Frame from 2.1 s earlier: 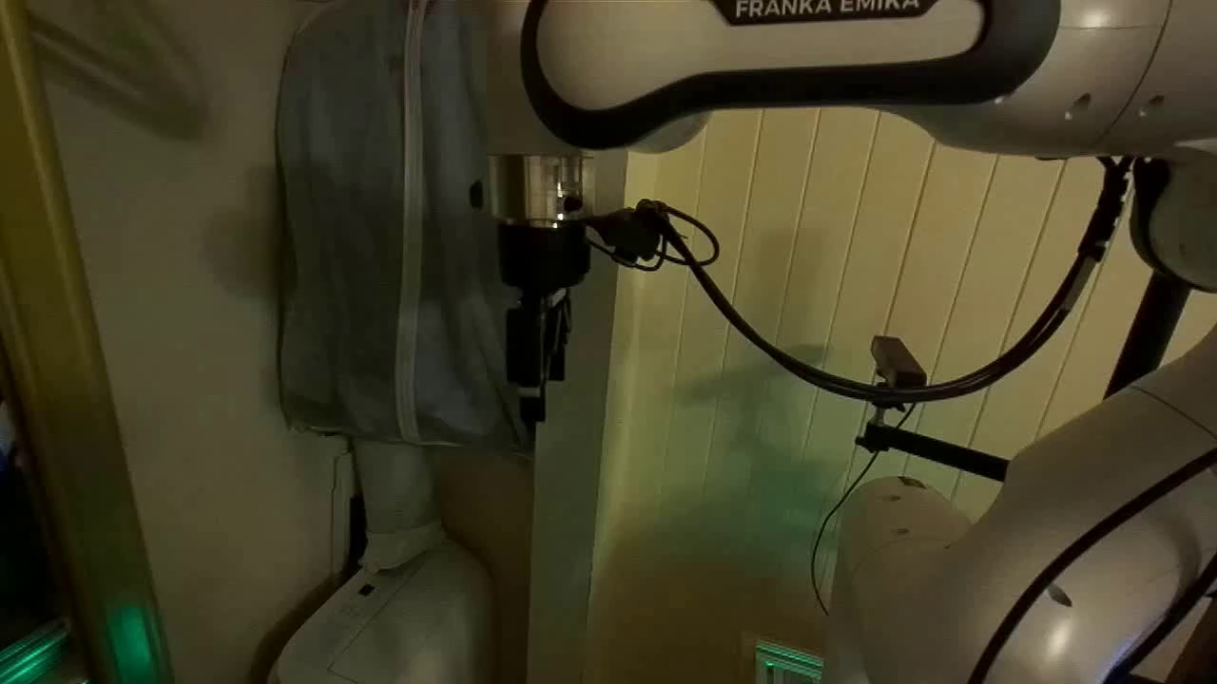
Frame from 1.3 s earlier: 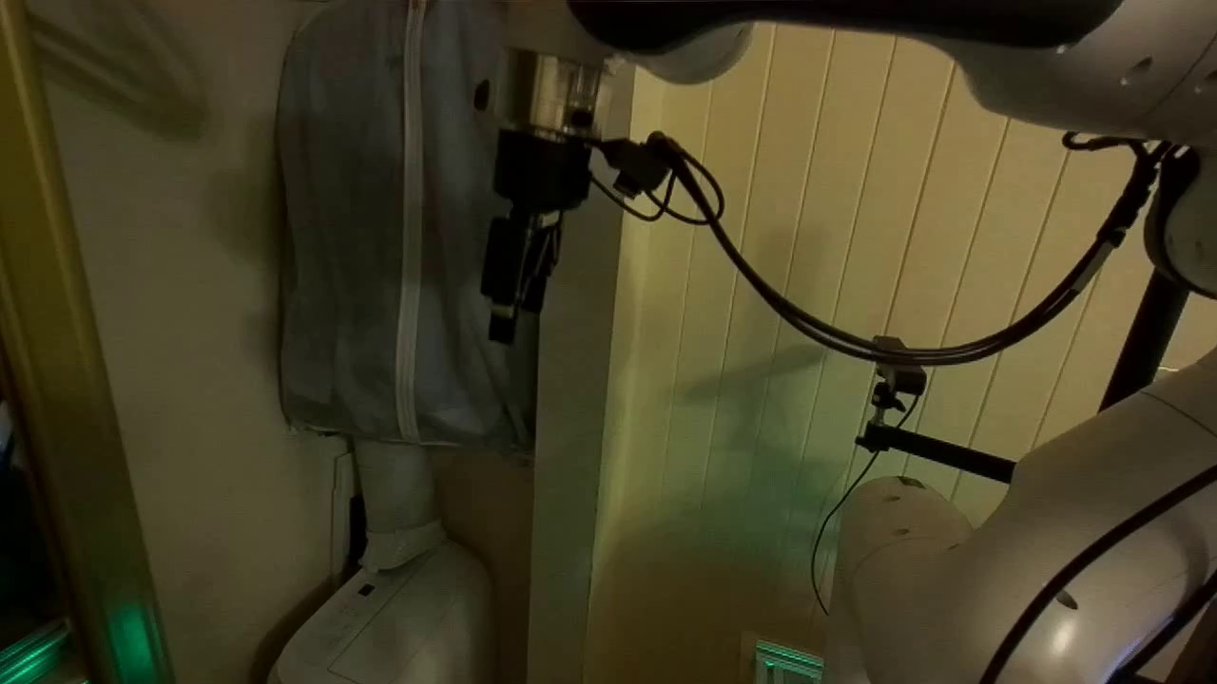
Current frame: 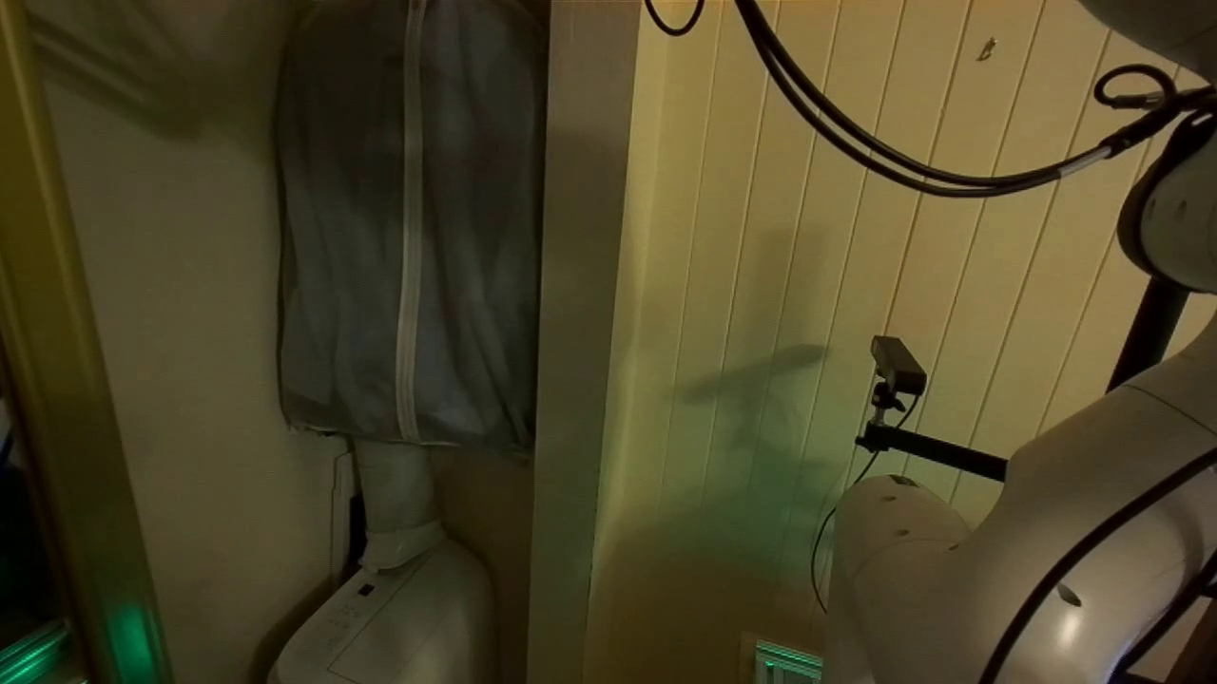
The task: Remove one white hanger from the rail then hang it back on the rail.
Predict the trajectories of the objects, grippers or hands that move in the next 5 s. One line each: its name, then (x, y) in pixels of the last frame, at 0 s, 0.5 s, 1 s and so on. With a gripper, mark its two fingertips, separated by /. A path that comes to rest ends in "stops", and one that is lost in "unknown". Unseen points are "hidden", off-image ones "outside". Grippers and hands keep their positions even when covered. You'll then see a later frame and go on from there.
white plastic hanger: hidden hidden hidden hidden hidden hidden hidden hidden (398, 71) (378, 183) (364, 241)
gripper: outside outside outside outside outside outside outside outside (488, 11)/(484, 9) (438, 167)/(435, 167) (429, 202)/(426, 202)

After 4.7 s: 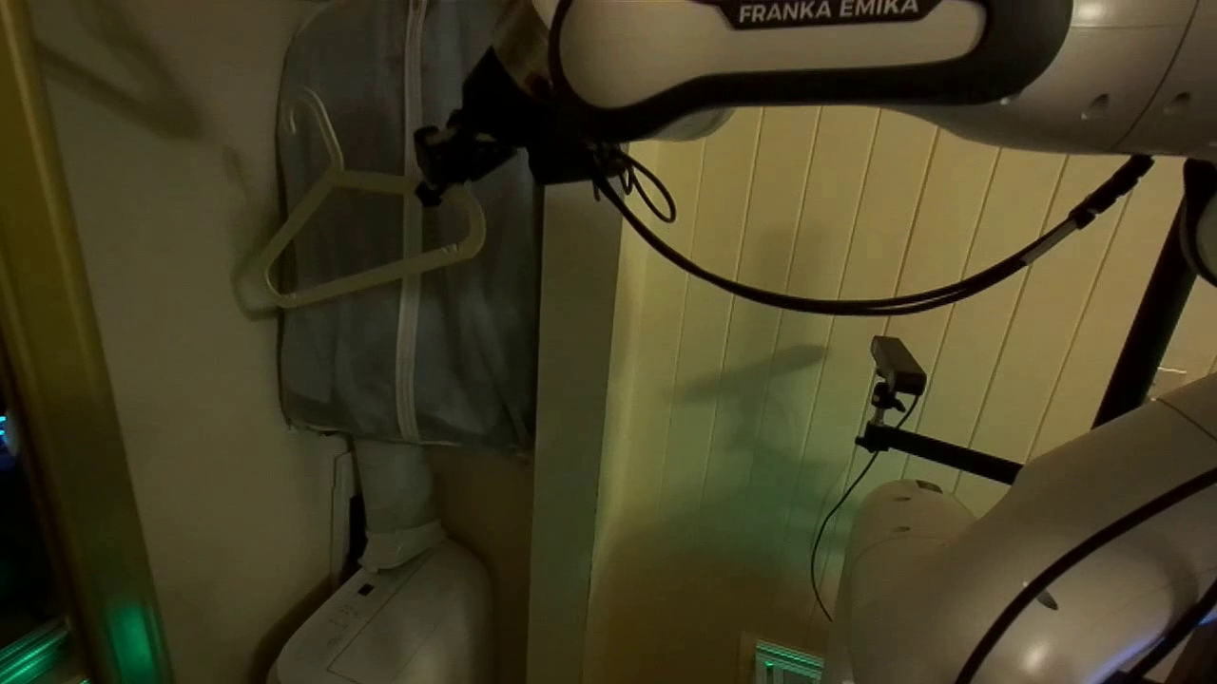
white plastic hanger: (363, 224) (365, 250) (388, 393) (389, 484) (387, 509) (385, 520) (380, 533) (374, 543) (368, 553) (353, 567) (348, 566)
gripper: (429, 198)/(426, 198) (425, 214)/(422, 215) (437, 370)/(433, 371) (436, 460)/(433, 462) (419, 477)/(416, 479) (416, 508)/(413, 510) (419, 516)/(416, 519) (417, 518)/(414, 520) (403, 537)/(400, 540) (386, 553)/(383, 555) (382, 552)/(379, 554)

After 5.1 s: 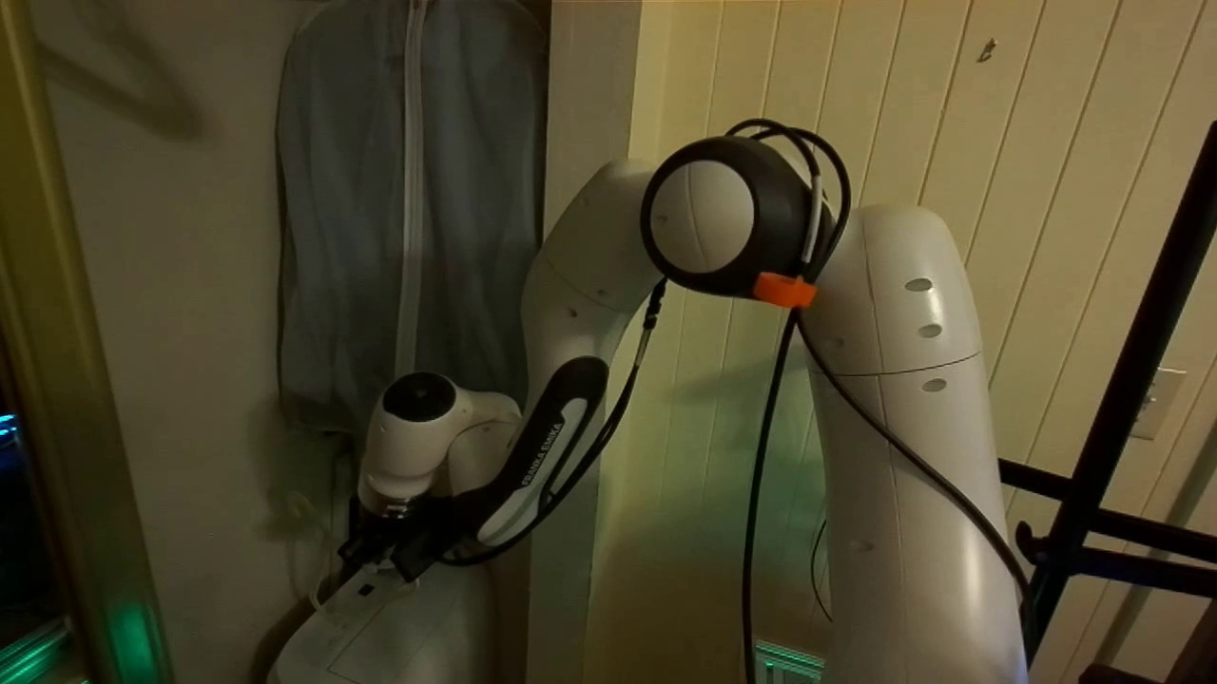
white plastic hanger: (348, 566) (352, 563) (359, 560) (372, 558) (375, 549) stops
gripper: (382, 552)/(378, 554) (384, 550)/(381, 553) (394, 542)/(391, 544) stops

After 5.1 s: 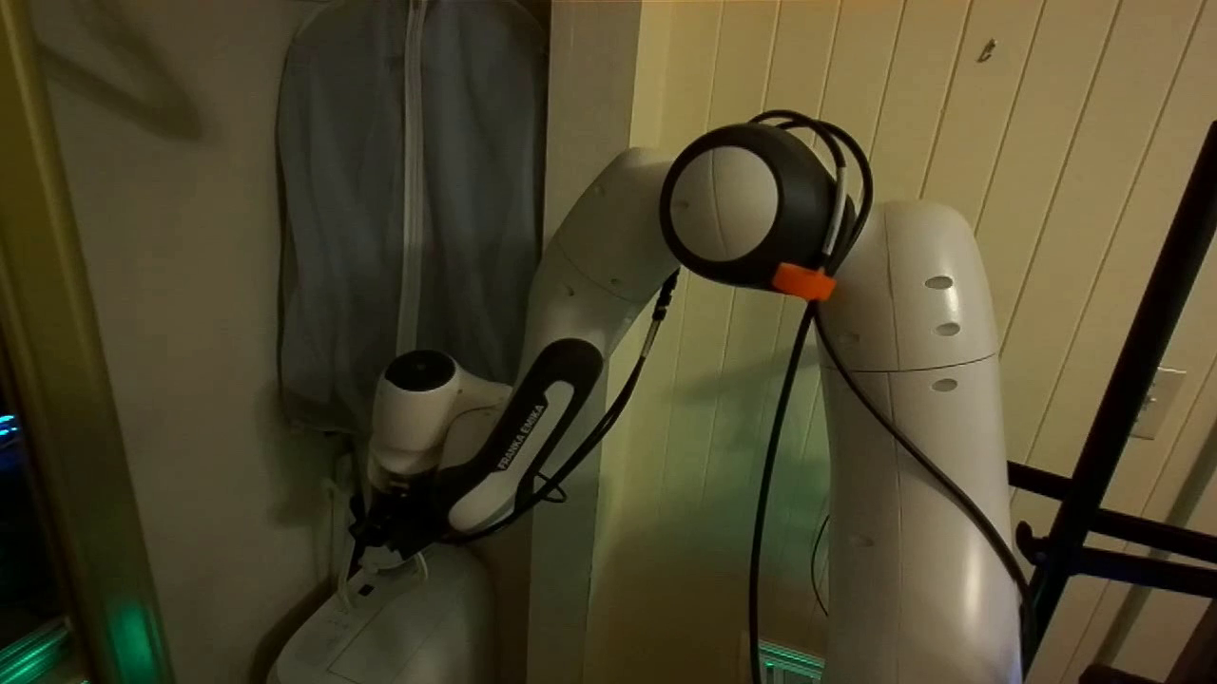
white plastic hanger: (375, 545) (379, 558) (376, 548) (369, 528) (344, 503) (312, 404) (341, 360) (342, 268) (330, 133) (329, 116) (334, 26)
gripper: (397, 539)/(394, 541) (404, 551)/(400, 553) (409, 555)/(406, 557) (401, 534)/(397, 536) (382, 504)/(378, 506) (351, 423)/(347, 423) (397, 344)/(393, 344) (388, 297)/(384, 296) (369, 168)/(365, 166) (370, 149)/(365, 147) (364, 46)/(360, 43)

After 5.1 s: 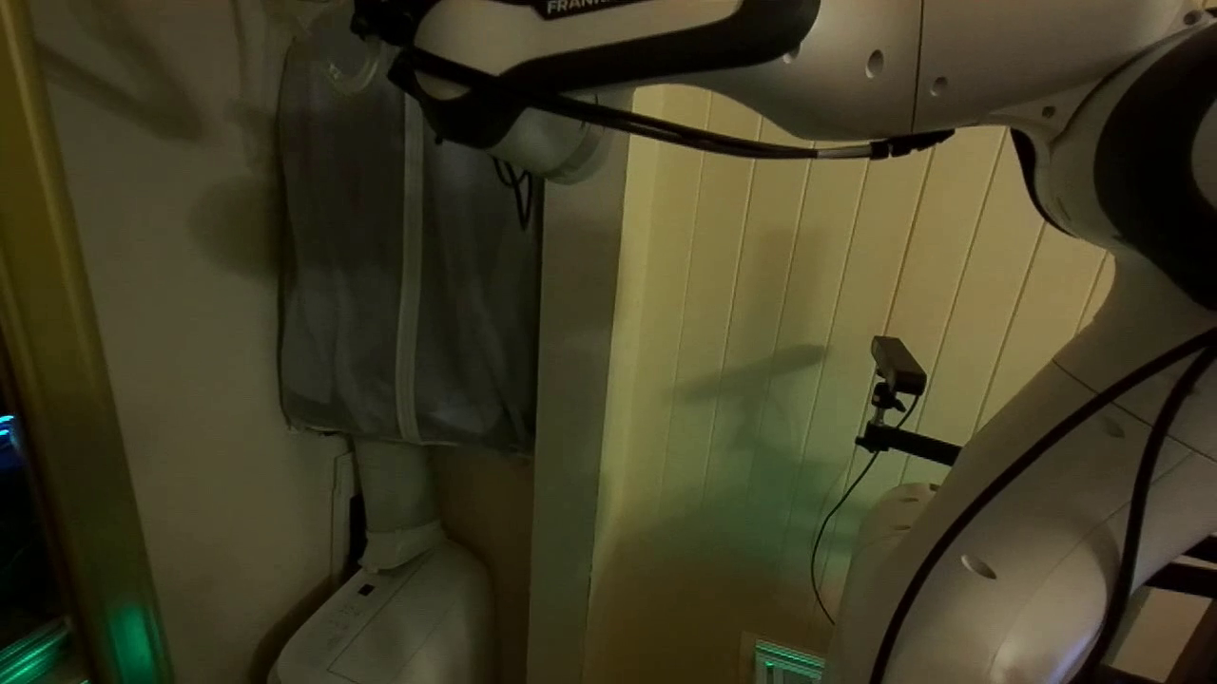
white plastic hanger: (335, 13) (344, 2) (341, 2) (333, 0) (329, 0) (326, 0) (324, 0) (330, 0) (331, 0) (316, 0) (304, 0)
gripper: (361, 29)/(357, 26) (388, 4)/(384, 2) (374, 11)/(370, 10) (359, 3)/(355, 2) outside outside outside (375, 13)/(371, 12) outside (481, 11)/(450, 10) (565, 78)/(516, 78)

